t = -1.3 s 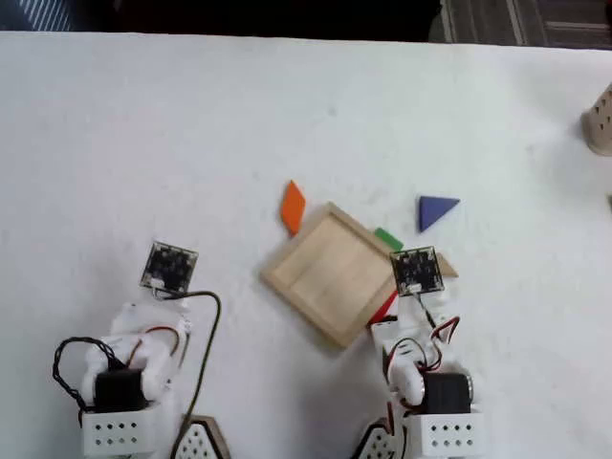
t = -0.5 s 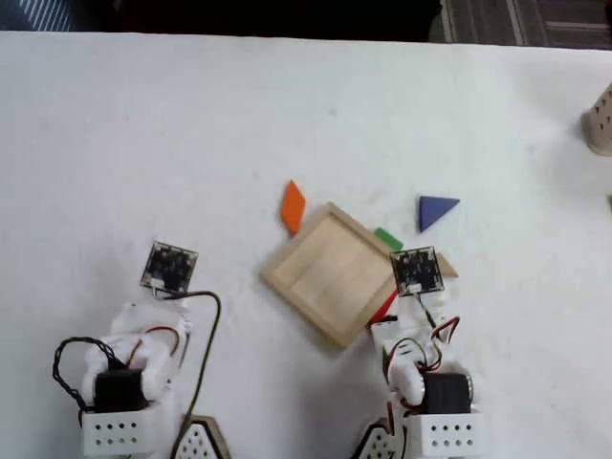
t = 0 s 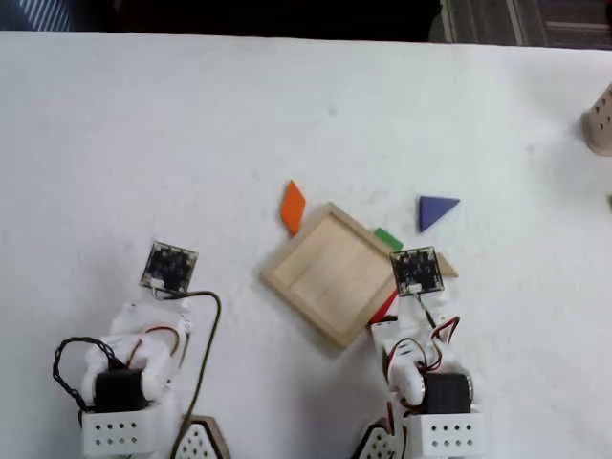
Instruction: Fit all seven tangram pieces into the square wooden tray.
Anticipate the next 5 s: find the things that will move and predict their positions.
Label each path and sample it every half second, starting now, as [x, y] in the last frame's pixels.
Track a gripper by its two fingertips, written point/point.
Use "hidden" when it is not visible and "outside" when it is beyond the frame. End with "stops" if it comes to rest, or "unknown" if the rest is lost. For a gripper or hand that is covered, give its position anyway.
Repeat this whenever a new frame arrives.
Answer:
square wooden tray: [336, 273] [336, 273] [336, 273] [336, 273] [336, 273] [336, 273] [336, 273] [336, 273] [334, 273] [323, 267] [322, 265]
left gripper: [161, 309]/[167, 311] [159, 306]/[166, 308] [157, 304]/[165, 306] [156, 301]/[164, 303] [142, 290]/[149, 292] [163, 263]/[176, 268] [247, 244]/[271, 262] [274, 237]/[299, 256] [277, 237]/[298, 251] [280, 238]/[289, 246] [279, 237]/[288, 245]

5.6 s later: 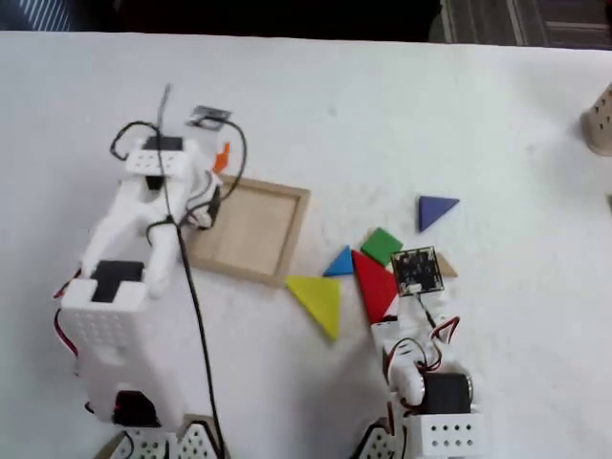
square wooden tray: [247, 229] [224, 225] [215, 236] [215, 244] stops
left gripper: [188, 219]/[199, 223] [168, 219]/[178, 221] [159, 234]/[169, 235] [156, 241]/[172, 244] [151, 246]/[182, 251] [153, 256]/[185, 263] [155, 257]/[187, 264] [155, 257]/[187, 264] [163, 255]/[194, 265] stops
right gripper: [409, 313]/[417, 312] [409, 313]/[417, 312] [409, 313]/[417, 312] [409, 313]/[417, 312] [420, 312]/[427, 311] [430, 300]/[438, 299] [431, 296]/[439, 296] [427, 276]/[435, 275] [428, 252]/[451, 253] [435, 251]/[462, 255] [440, 251]/[470, 259]

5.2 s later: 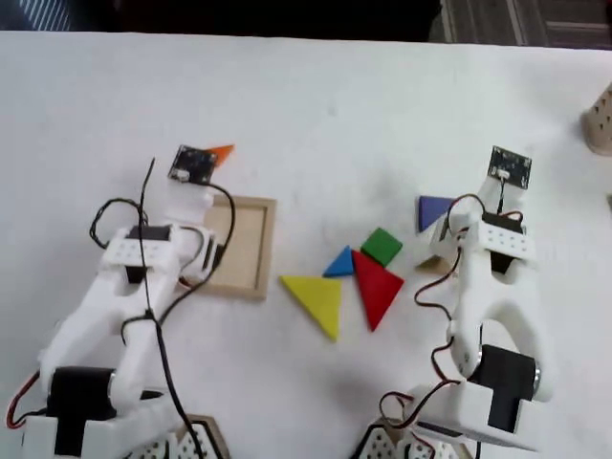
square wooden tray: [215, 245] [215, 245] [215, 245] [215, 245] [215, 245] [215, 245] [215, 245] [215, 245] [217, 243] [216, 251] [359, 189]
left gripper: [164, 254]/[196, 264] [164, 254]/[196, 264] [163, 254]/[193, 263] [152, 245]/[178, 251] [137, 228]/[159, 228] [138, 231]/[161, 229] [118, 228]/[141, 224] stops
right gripper: [442, 251]/[472, 260] [448, 236]/[479, 244] [408, 232]/[440, 234] [406, 234]/[439, 236] [405, 234]/[439, 236] [386, 234]/[423, 234] [316, 231]/[349, 227] [273, 245]/[304, 240] [262, 246]/[275, 243] [261, 235]/[273, 232] [407, 189]/[419, 189]

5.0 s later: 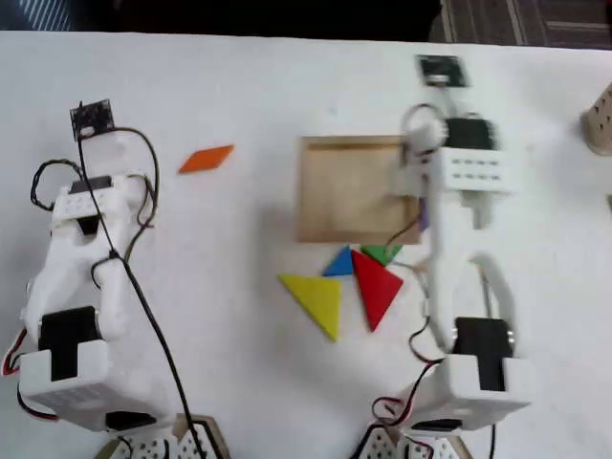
square wooden tray: [359, 189] [488, 217] [517, 237] [489, 240] [467, 243] [443, 242] [458, 242] [445, 251] [396, 261] [342, 271] [347, 254]
purple triangle: [433, 210] hidden [428, 211] [415, 211] [395, 215] [374, 209] [365, 206] [361, 205] [355, 204] [350, 204] hidden
green square: [382, 247] [382, 247] [382, 247] [382, 247] [378, 244] [365, 241] [360, 240] [341, 239] [310, 237] [271, 236] [243, 237]
small tan triangle: hidden [437, 266] [432, 266] [421, 265] [402, 266] [389, 264] [386, 264] [362, 264] [322, 265] [276, 266] [249, 269]
large red triangle: [376, 288] [376, 288] [376, 288] [376, 288] [376, 288] [374, 289] [373, 290] [348, 290] [305, 291] [256, 292] [228, 297]
small blue triangle: [341, 264] [341, 264] [341, 264] [341, 264] [341, 264] [339, 265] [338, 265] [314, 266] [275, 267] [229, 270] [205, 272]
large yellow triangle: [318, 298] [318, 298] [318, 298] [318, 298] [318, 298] [318, 298] [318, 298] [297, 299] [263, 300] [219, 302] [191, 303]
right gripper: [407, 189]/[419, 189] [532, 216]/[543, 217] [559, 232]/[571, 232] [531, 235]/[542, 235] [509, 238]/[520, 238] [485, 238]/[497, 238] [501, 239]/[513, 239] [488, 248]/[500, 248] [438, 259]/[449, 259] [384, 271]/[395, 271] [402, 245]/[426, 246]

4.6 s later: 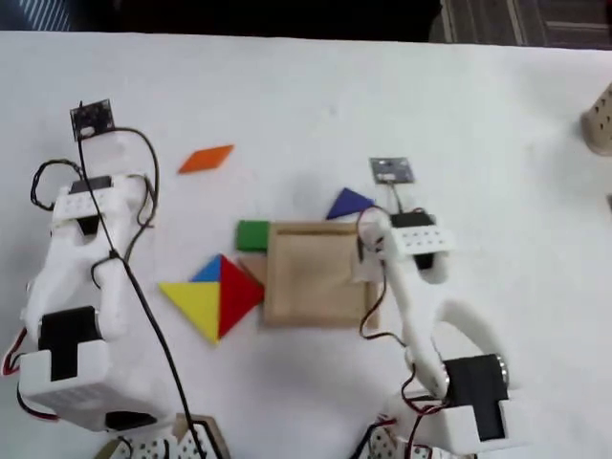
square wooden tray: [322, 274] [357, 246] [375, 232] [375, 233] [376, 233] [413, 223] [422, 223] [359, 235] [343, 247] [335, 258] [328, 270]
purple triangle: [349, 204] hidden hidden hidden hidden [350, 204] [340, 205] [288, 205] [274, 206] [267, 207] [260, 208]
green square: [252, 236] [240, 237] [233, 238] stops
small tan triangle: [257, 268] [246, 270] [240, 271] stops
large red triangle: [235, 294] [225, 298] [220, 300] stops
large yellow triangle: [198, 303] [189, 303] [184, 303] stops
right gripper: [365, 274]/[377, 274] [416, 234]/[444, 236] [443, 206]/[479, 208] [427, 207]/[462, 208] [415, 223]/[439, 223] [456, 225]/[468, 226] [464, 220]/[476, 221] [400, 220]/[411, 219] [377, 233]/[396, 230] [361, 248]/[389, 242] [344, 261]/[380, 252]

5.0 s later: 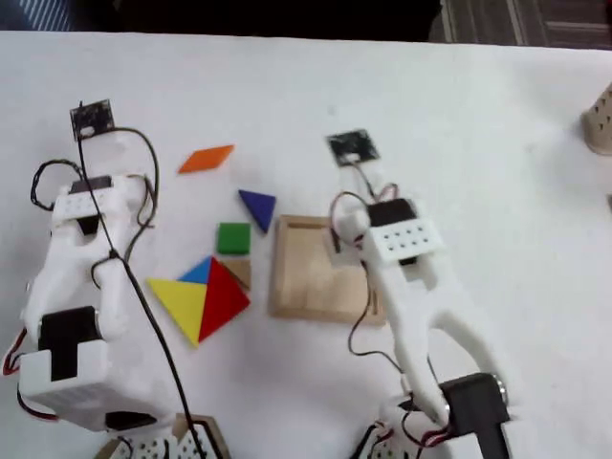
purple triangle: [260, 208] [260, 208] [260, 208] [260, 208] [262, 208] [283, 214] [303, 227] [315, 244] [322, 257] hidden hidden
right gripper: [346, 262]/[382, 253] [308, 248]/[341, 237] [270, 235]/[299, 221] [248, 227]/[273, 211] [250, 227]/[272, 210] [274, 225]/[293, 211] [296, 232]/[313, 222] [308, 249]/[325, 240] [316, 265]/[334, 254] [312, 276]/[341, 262] [314, 269]/[348, 258]

